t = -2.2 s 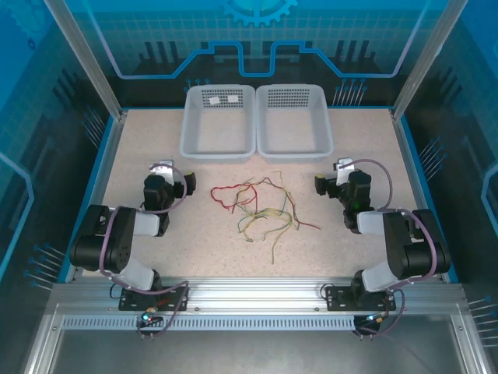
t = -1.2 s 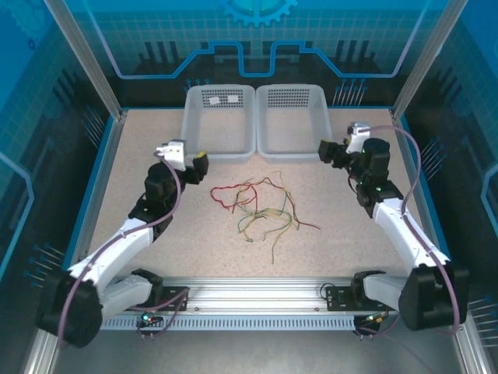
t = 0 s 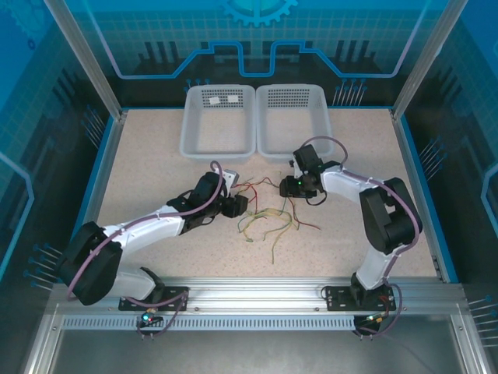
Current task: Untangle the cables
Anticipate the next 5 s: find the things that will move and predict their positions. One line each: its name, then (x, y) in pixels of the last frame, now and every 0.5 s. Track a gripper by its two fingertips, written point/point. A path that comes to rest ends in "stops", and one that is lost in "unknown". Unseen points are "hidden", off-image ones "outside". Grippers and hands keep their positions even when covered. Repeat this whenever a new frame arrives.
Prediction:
red cable: (273, 199) (273, 199) (276, 187) (278, 170) (277, 160) (273, 160) (269, 160) (249, 158) (227, 153) (210, 147) (194, 141)
yellow cable: (270, 201) (270, 200) (272, 188) (276, 175) (276, 168) (272, 169) (268, 169) (265, 165) (280, 160) (306, 157) (332, 153)
green cable: (270, 203) (270, 201) (274, 190) (277, 176) (277, 169) (273, 169) (270, 169) (268, 165) (280, 161) (300, 157) (319, 153)
robot's left gripper: (230, 196)/(244, 201) (227, 195)/(242, 200) (219, 187)/(237, 192) (217, 176)/(237, 183) (208, 166)/(225, 170) (224, 175)/(238, 182) (232, 175)/(236, 177) (222, 171)/(223, 171) (210, 168)/(210, 168) (199, 151)/(199, 151) (162, 140)/(162, 140)
robot's right gripper: (283, 192)/(295, 193) (285, 193)/(285, 193) (287, 176)/(287, 176) (297, 155)/(297, 155) (299, 152)/(299, 152) (295, 153)/(295, 153) (292, 156)/(292, 156) (311, 149)/(311, 149) (342, 147)/(342, 147) (407, 137)/(407, 137) (451, 151)/(451, 151)

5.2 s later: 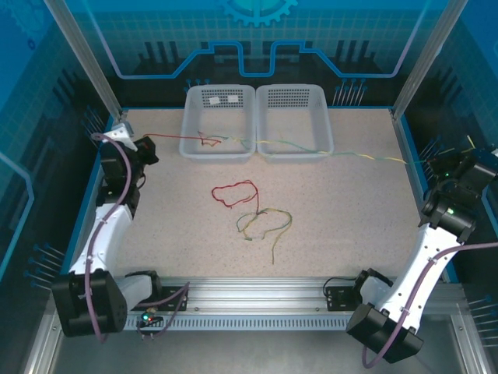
red cable: (188, 139) (212, 125) (220, 137) (252, 141) (273, 151) (281, 161) (276, 161) (263, 148) (236, 127) (191, 138) (160, 158)
yellow cable: (342, 152) (327, 144) (292, 158) (314, 172) (327, 188) (334, 193) (336, 191) (333, 179) (320, 160) (331, 153) (354, 157)
green cable: (327, 151) (323, 144) (290, 162) (312, 174) (325, 188) (332, 193) (334, 192) (329, 178) (317, 159) (333, 157) (356, 161)
robot's left gripper: (147, 138)/(147, 138) (153, 129)/(153, 128) (209, 135)/(209, 135) (261, 135)/(261, 136) (287, 158)/(287, 159) (289, 165)/(289, 165) (278, 160)/(278, 160) (270, 155)/(270, 155) (210, 129)/(210, 130) (153, 141)/(154, 141) (153, 132)/(154, 132)
robot's right gripper: (451, 155)/(451, 155) (426, 139)/(426, 139) (330, 140)/(330, 140) (386, 150)/(386, 150) (368, 189)/(370, 190) (342, 168)/(364, 173) (285, 200)/(304, 184) (287, 184)/(289, 182) (300, 160)/(301, 160) (350, 152)/(351, 152) (356, 151)/(357, 151)

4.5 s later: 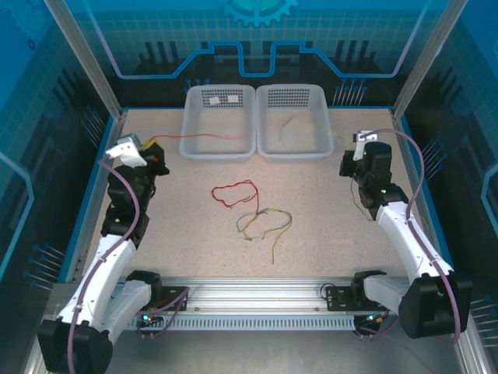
red cable: (191, 138) (160, 158) (189, 131) (204, 105) (212, 87) (219, 104) (225, 120) (227, 128) (225, 130) (221, 131) (220, 131)
yellow cable: (331, 153) (354, 157) (352, 153) (355, 153) (353, 153) (350, 153) (347, 152) (343, 149) (341, 150) (340, 152) (313, 151)
green cable: (333, 157) (356, 161) (354, 156) (355, 154) (352, 157) (350, 157) (347, 156) (343, 155) (340, 153) (339, 154) (315, 155)
robot's left gripper: (154, 141)/(155, 141) (153, 133)/(154, 132) (166, 105)/(166, 104) (179, 68)/(179, 68) (195, 55)/(196, 55) (218, 95)/(218, 95) (225, 123)/(227, 123) (215, 112)/(236, 115) (213, 113)/(235, 120) (215, 130)/(234, 138) (211, 112)/(234, 116)
robot's right gripper: (349, 152)/(350, 152) (356, 151)/(357, 151) (360, 144)/(361, 144) (359, 144)/(360, 144) (360, 145)/(360, 145) (359, 145)/(360, 145) (354, 146)/(355, 146) (347, 145)/(348, 145) (342, 145)/(343, 145) stops

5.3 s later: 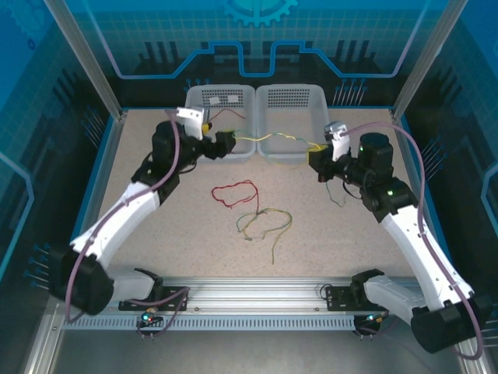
yellow cable: (293, 150) (274, 154) (278, 161) (283, 163) (287, 162) (291, 162) (287, 147) (286, 147) (283, 149) (282, 151) (280, 159)
green cable: (297, 155) (280, 158) (283, 166) (283, 167) (282, 166) (280, 164) (283, 155) (281, 154) (280, 156) (279, 159) (279, 170)
robot's left gripper: (211, 124)/(232, 130) (209, 138)/(230, 161) (239, 144)/(248, 159) (249, 149)/(249, 150) (268, 150)/(269, 152) (276, 155)/(277, 156) (287, 167)/(290, 182) (288, 171)/(289, 174) (281, 162)/(286, 174) (281, 165)/(282, 166) (278, 164)/(278, 165)
robot's right gripper: (308, 151)/(309, 151) (283, 150)/(284, 149) (271, 161)/(271, 160) (271, 160)/(271, 159) (270, 137)/(270, 137) (268, 134)/(268, 133) (262, 132)/(263, 131) (259, 134)/(260, 134) (263, 137)/(263, 137) (271, 134)/(271, 134) (292, 144)/(293, 144)

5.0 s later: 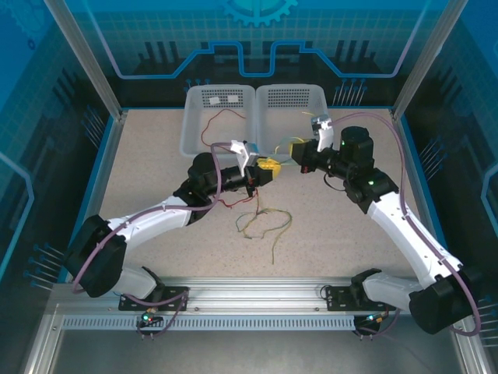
yellow cable: (280, 159) (291, 152) (291, 125) (286, 93) (283, 80) (286, 87) (291, 107) (292, 121) (290, 123) stops
green cable: (279, 170) (283, 162) (285, 135) (282, 110) (280, 98) (284, 102) (290, 121) (292, 132) (290, 134) stops
robot's left gripper: (278, 164)/(278, 165) (273, 156)/(273, 157) (282, 128)/(283, 129) (286, 102)/(287, 103) (286, 79)/(287, 80) (290, 91)/(290, 92) (291, 118)/(293, 120) (291, 135)/(300, 141) (276, 126)/(297, 139) (263, 116)/(287, 131) (240, 161)/(264, 175)
robot's right gripper: (292, 145)/(293, 144) (295, 151)/(296, 151) (302, 106)/(303, 106) (295, 72)/(296, 72) (294, 50)/(295, 50) (299, 60)/(300, 60) (301, 96)/(301, 96) (310, 109)/(311, 110) (312, 122)/(313, 122) (305, 119)/(306, 119) (302, 132)/(302, 132)

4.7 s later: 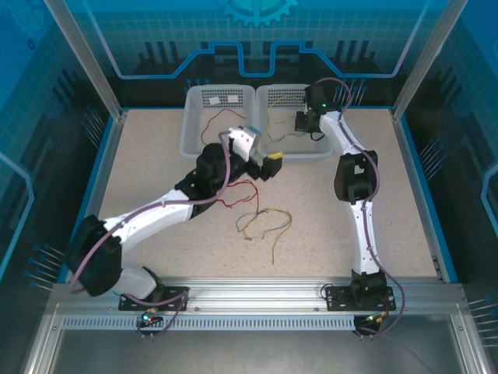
robot's left gripper: (257, 136)/(280, 153) (235, 161)/(260, 174) (230, 164)/(255, 176) (228, 163)/(254, 175) (218, 185)/(242, 192) (200, 198)/(221, 197) (221, 200)/(234, 202) (221, 204)/(231, 207) (225, 201)/(225, 202) (223, 192)/(223, 192) (219, 185)/(228, 187)
robot's right gripper: (302, 127)/(302, 127) (302, 132)/(302, 133) (295, 123)/(305, 124) (304, 118)/(318, 118) (281, 173)/(296, 168) (263, 200)/(273, 195) (255, 182)/(264, 176) (254, 177)/(264, 171) (255, 178)/(265, 172) (259, 179)/(270, 173) (260, 178)/(271, 172)

